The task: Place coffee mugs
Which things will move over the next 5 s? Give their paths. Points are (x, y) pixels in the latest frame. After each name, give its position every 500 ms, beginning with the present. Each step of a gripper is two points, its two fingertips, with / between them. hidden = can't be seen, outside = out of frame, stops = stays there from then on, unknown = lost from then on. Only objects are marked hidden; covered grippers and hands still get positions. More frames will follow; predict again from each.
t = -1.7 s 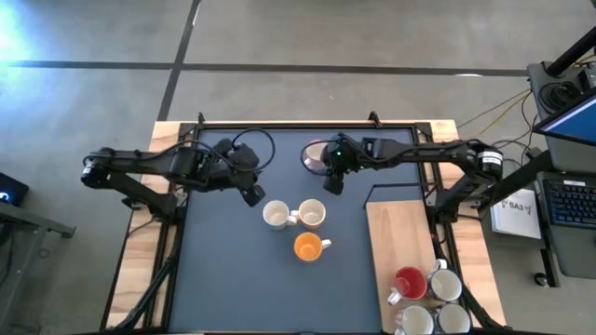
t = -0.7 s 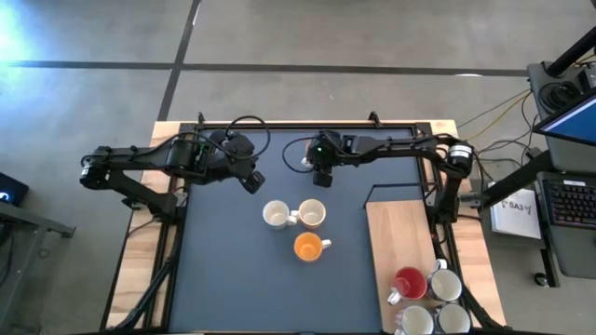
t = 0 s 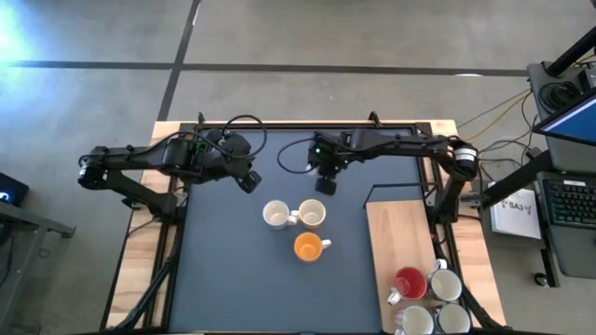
white mug with pale pink interior: (322, 161) (338, 189) hidden (395, 224) (405, 233) (423, 248) (431, 250) (434, 249) (434, 250) stops
robot's left gripper: (250, 153)/(254, 157) (250, 153)/(253, 157) (251, 154)/(255, 157) (258, 154)/(262, 157) (258, 155)/(262, 158) (258, 157)/(262, 160) (260, 158)/(264, 162) (264, 161)/(268, 164) stops
robot's right gripper: (320, 170)/(320, 170) (329, 200)/(329, 200) (357, 215)/(357, 215) (381, 229)/(382, 228) (404, 245)/(404, 244) (420, 258)/(421, 257) (431, 258)/(431, 258) (431, 256)/(432, 255) (433, 259)/(434, 258) (431, 264)/(432, 263) (432, 267)/(435, 263)

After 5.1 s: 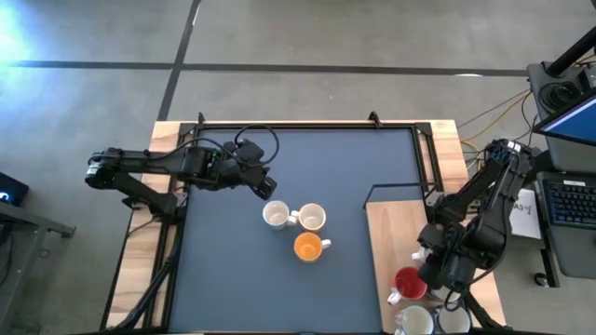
mug with cream interior: (311, 218) (311, 218) (311, 218) (311, 218) (311, 218) (311, 218) (311, 218) (311, 218) (312, 219) (322, 222) (349, 220)
robot's left gripper: (265, 164)/(269, 168) (272, 196)/(275, 200) (262, 208)/(265, 212) (264, 209)/(267, 213) (263, 212)/(267, 215) (249, 202)/(252, 206) (235, 189)/(238, 193) (228, 182)/(231, 187) stops
robot's right gripper: (432, 264)/(435, 260) (416, 248)/(419, 244) (414, 247)/(417, 242) (405, 239)/(408, 235) (385, 214)/(389, 211) (358, 209)/(362, 207) (335, 216)/(339, 215) (322, 217)/(326, 216) (323, 213)/(324, 212) (331, 212)/(331, 212) (363, 213)/(363, 213)

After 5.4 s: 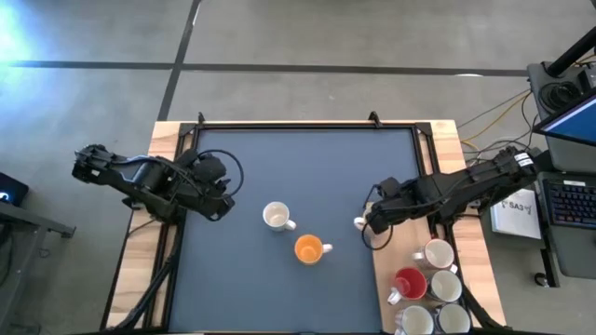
mug with cream interior: (374, 220) (394, 214) (408, 211) (417, 212) (425, 215) (427, 219) (426, 216) (424, 210) stops
robot's left gripper: (226, 175)/(230, 179) (228, 169)/(232, 172) (231, 168)/(235, 171) (231, 168)/(235, 171) (236, 172)/(241, 175) (242, 176)/(246, 178) (243, 176)/(248, 178) (243, 176)/(248, 179) (243, 178)/(247, 180) (243, 180)/(247, 183) (238, 180)/(242, 183)
robot's right gripper: (387, 213)/(387, 213) (409, 203)/(409, 203) (419, 202)/(419, 202) (425, 201)/(425, 201) (429, 205)/(429, 204) (430, 207)/(430, 205) (431, 206)/(430, 205) (429, 204)/(429, 202) (411, 201)/(412, 199) (410, 204)/(415, 201) (410, 206)/(415, 204)

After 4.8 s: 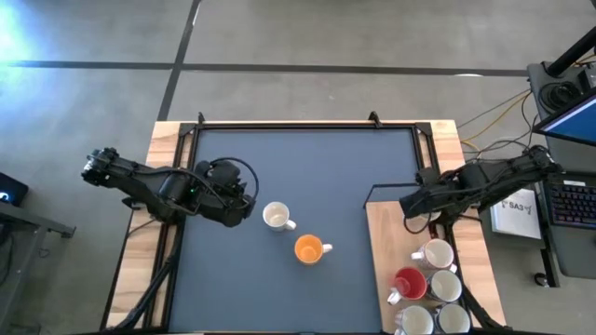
robot's left gripper: (242, 180)/(246, 183) (234, 177)/(238, 180) (233, 177)/(238, 180) (233, 177)/(238, 180) (233, 177)/(238, 180) (234, 178)/(239, 181) (235, 183)/(239, 187) (235, 191)/(238, 196) (233, 199)/(236, 204) stops
robot's right gripper: (409, 205)/(415, 203) (413, 213)/(416, 212) (419, 225)/(422, 223) (420, 227)/(424, 225) (421, 227)/(425, 225) (387, 220)/(389, 217) (361, 230)/(364, 227) (335, 239)/(338, 236) (324, 241)/(328, 237) (317, 235)/(320, 230) (311, 239)/(314, 234)

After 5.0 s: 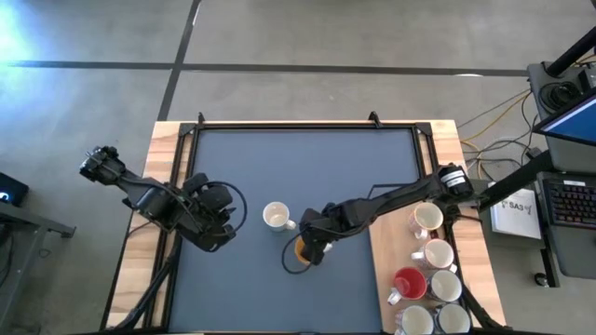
mug with orange interior: (310, 249) (322, 253) (347, 251) (368, 248) (386, 243) (396, 244) (401, 247) (396, 255) stops
robot's left gripper: (232, 203)/(235, 208) (232, 203)/(235, 208) (233, 201)/(236, 206) (235, 195)/(238, 200) (235, 195)/(238, 199) stops
robot's right gripper: (311, 239)/(314, 234) (326, 242)/(326, 242) (352, 235)/(352, 235) (372, 236)/(372, 236) (385, 232)/(385, 232) (398, 234)/(398, 234) (399, 235)/(399, 234) (393, 239)/(393, 239) (395, 244)/(395, 244) stops

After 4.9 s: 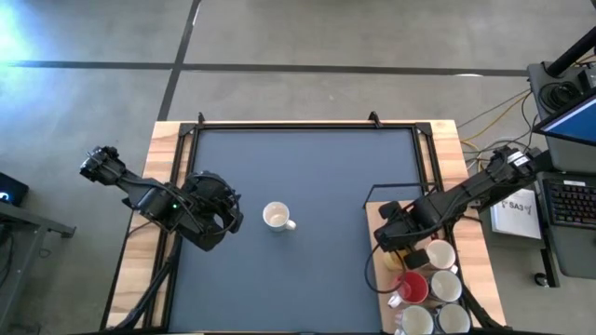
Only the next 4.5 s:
white mug: (277, 217) (277, 217) (277, 217) (277, 217) (277, 217) (277, 217) (287, 221) (307, 221) (318, 222) (320, 221)
robot's left gripper: (236, 192)/(240, 195) (236, 192)/(240, 196) (246, 208)/(249, 212) (251, 212)/(254, 215) (266, 204)/(268, 208) (270, 201)/(273, 205) (281, 210)/(282, 211) (301, 210)/(301, 210) (311, 211)/(312, 212) (313, 212)/(313, 212)
robot's right gripper: (395, 243)/(395, 243) (397, 245)/(394, 240) (389, 238)/(387, 233) (383, 233)/(385, 226) (383, 233)/(384, 227) (382, 234)/(384, 227) (382, 234)/(383, 227) (374, 228)/(377, 222) (354, 221)/(358, 217) (343, 218)/(347, 213)

